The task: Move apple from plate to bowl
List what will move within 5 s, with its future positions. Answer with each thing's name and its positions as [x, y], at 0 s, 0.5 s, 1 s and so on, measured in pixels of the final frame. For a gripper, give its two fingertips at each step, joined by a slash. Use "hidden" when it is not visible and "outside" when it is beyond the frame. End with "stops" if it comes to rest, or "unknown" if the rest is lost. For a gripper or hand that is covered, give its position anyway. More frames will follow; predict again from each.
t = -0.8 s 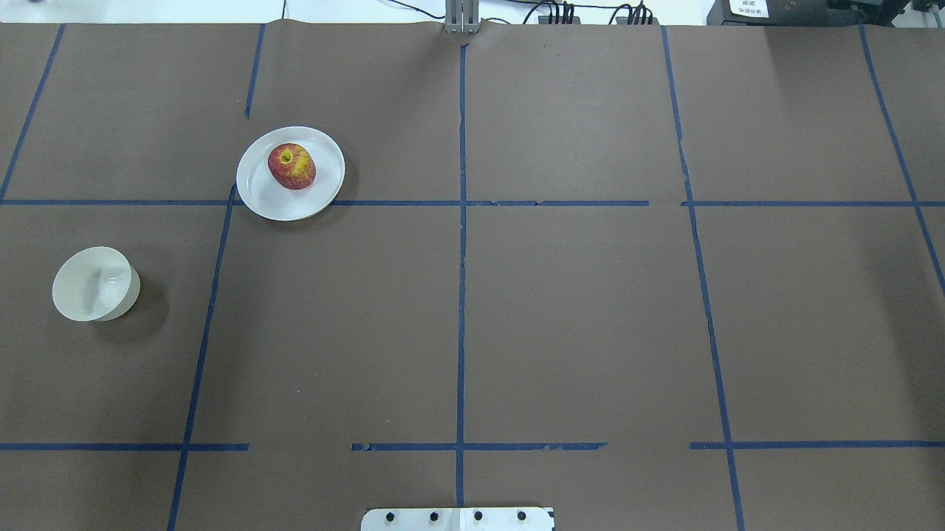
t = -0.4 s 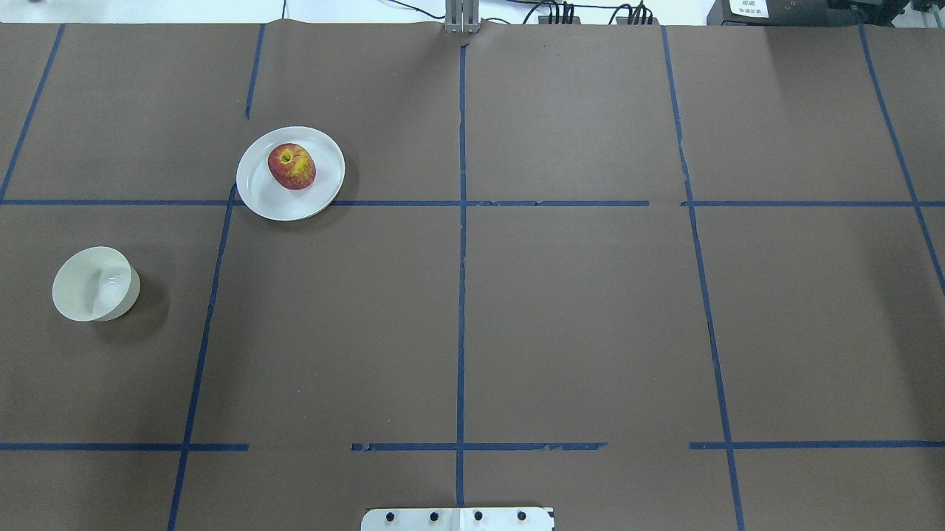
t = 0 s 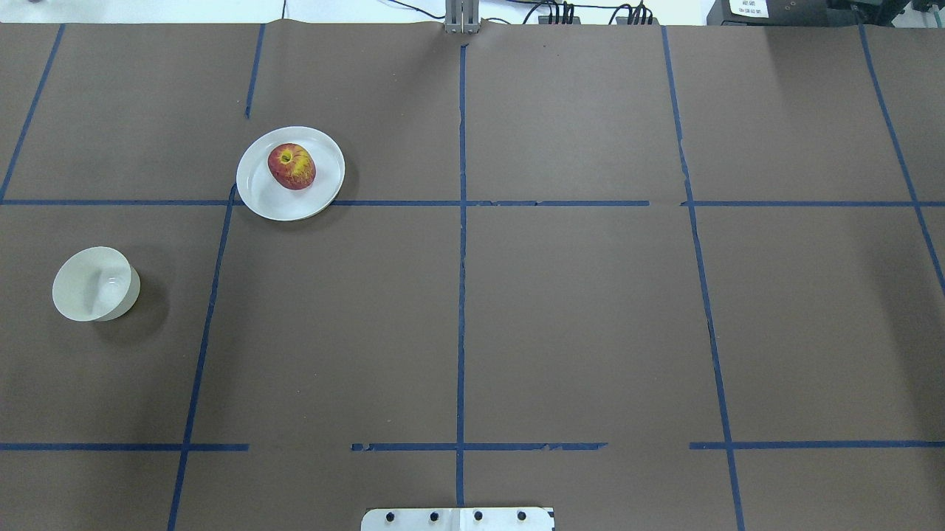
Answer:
red-yellow apple: [292, 167] [292, 167] [292, 167] [292, 167] [292, 167] [292, 167] [292, 166] [272, 149] [212, 135] [93, 150] [6, 211]
robot's left gripper: outside outside [29, 110]/[89, 115] [183, 121]/[239, 116] [243, 145]/[295, 138] [261, 163]/[311, 156] [269, 180]/[318, 174] [272, 170]/[308, 164] [209, 147]/[248, 142] [58, 149]/[107, 152] outside/[17, 225]

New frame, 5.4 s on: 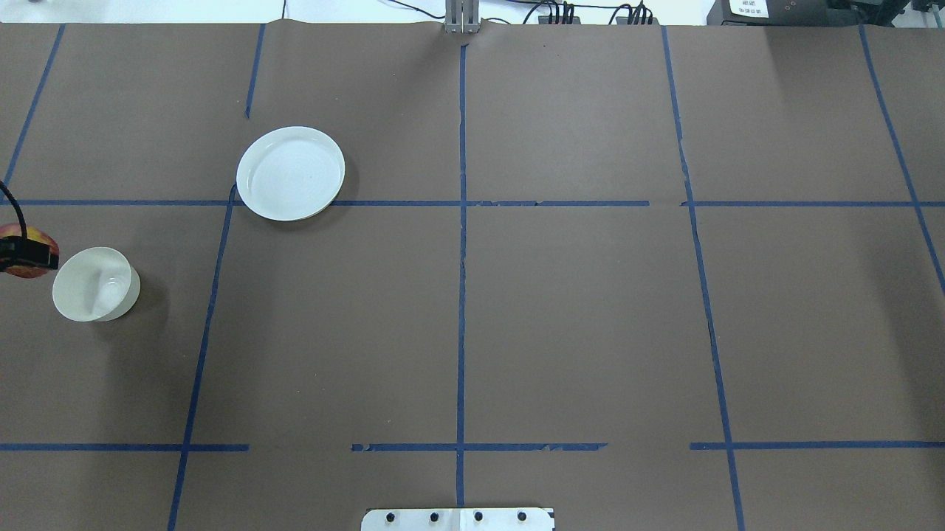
red-yellow apple: [28, 251] [69, 275] [91, 278] [98, 284] [100, 274] stops
robot's left gripper: [10, 264]/[54, 262] [58, 290]/[98, 287] [77, 290]/[117, 287] [65, 287]/[119, 282] [57, 283]/[111, 282] outside/[1, 236] outside outside outside stops

